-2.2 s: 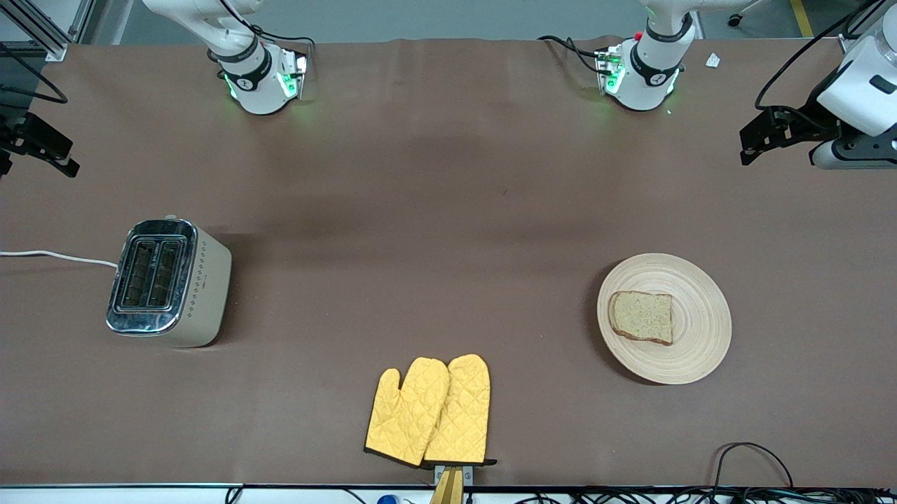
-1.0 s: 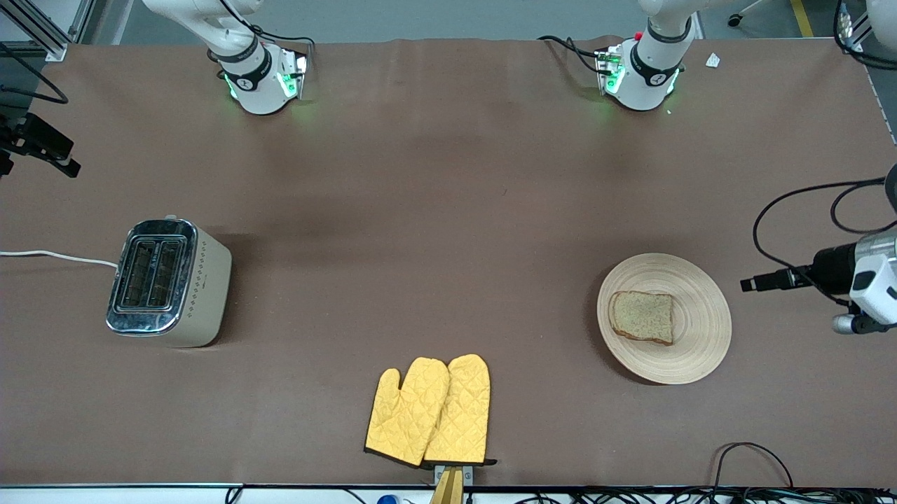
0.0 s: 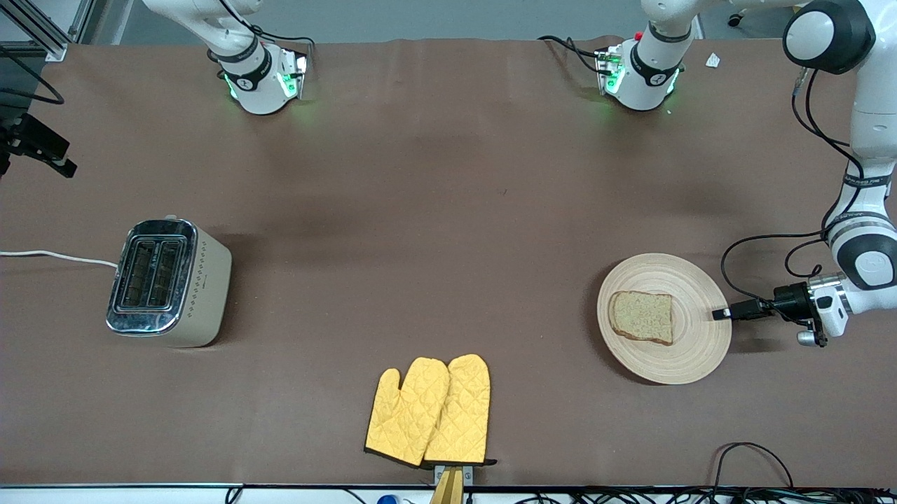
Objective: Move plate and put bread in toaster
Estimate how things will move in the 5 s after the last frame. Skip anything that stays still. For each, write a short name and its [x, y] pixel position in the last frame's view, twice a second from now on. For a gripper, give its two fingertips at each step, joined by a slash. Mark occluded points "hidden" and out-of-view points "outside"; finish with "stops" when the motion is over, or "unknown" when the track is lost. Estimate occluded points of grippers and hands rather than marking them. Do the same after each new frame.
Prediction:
round wooden plate: [664, 318] [662, 319] [639, 316] [566, 304] [494, 293] [448, 287] [435, 287] stops
slice of bread: [642, 316] [640, 318] [615, 315] [544, 302] [475, 291] [430, 286] [416, 286] stops
robot's left gripper: [715, 316]/[722, 318] [717, 316]/[718, 316] [694, 309]/[695, 309] [623, 302]/[624, 303] [548, 294]/[549, 295] [493, 280]/[495, 281] [500, 292]/[511, 297] [588, 328]/[601, 332] [637, 338]/[656, 339] [665, 292]/[707, 292] [703, 236]/[758, 235]
robot's right gripper: [13, 171]/[74, 174] [13, 171]/[74, 174] [13, 171]/[74, 174] [13, 171]/[74, 174] [11, 171]/[72, 174] [9, 170]/[70, 174] [8, 171]/[69, 175] [50, 195]/[108, 195] [192, 242]/[241, 242] [324, 268]/[364, 279] [362, 278]/[397, 287]

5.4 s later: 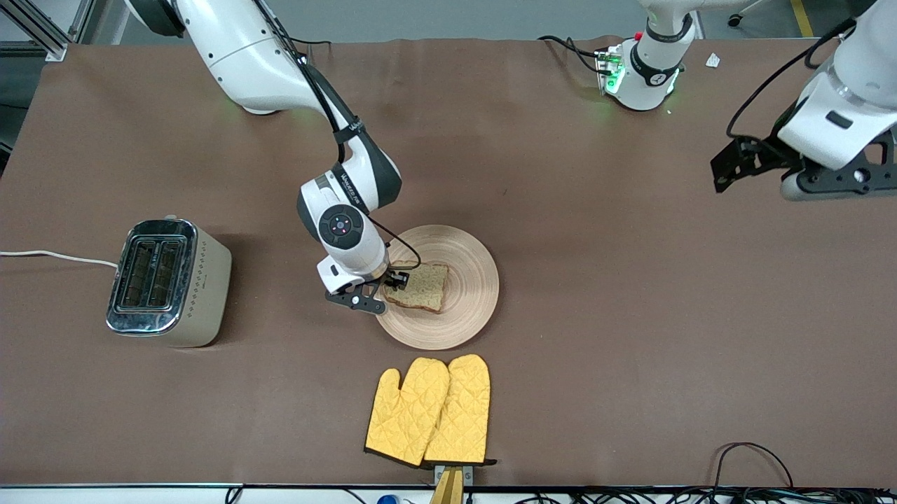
slice of bread: [416, 286] [415, 286] [414, 287] [350, 281] [233, 270] [166, 269] [152, 275] stops
robot's left gripper: [720, 186]/[781, 183] [728, 168]/[790, 164] [732, 168]/[794, 165] [742, 166]/[802, 166] [739, 165]/[798, 166] [742, 164]/[802, 164] stops
robot's right gripper: [373, 281]/[396, 286] [383, 280]/[397, 283] [387, 280]/[390, 281] [339, 278]/[342, 279] [190, 255]/[194, 256] [94, 258]/[99, 258] [95, 269]/[99, 269] [141, 276]/[143, 276] [134, 275]/[162, 277] [83, 234]/[137, 240] [47, 191]/[100, 195]

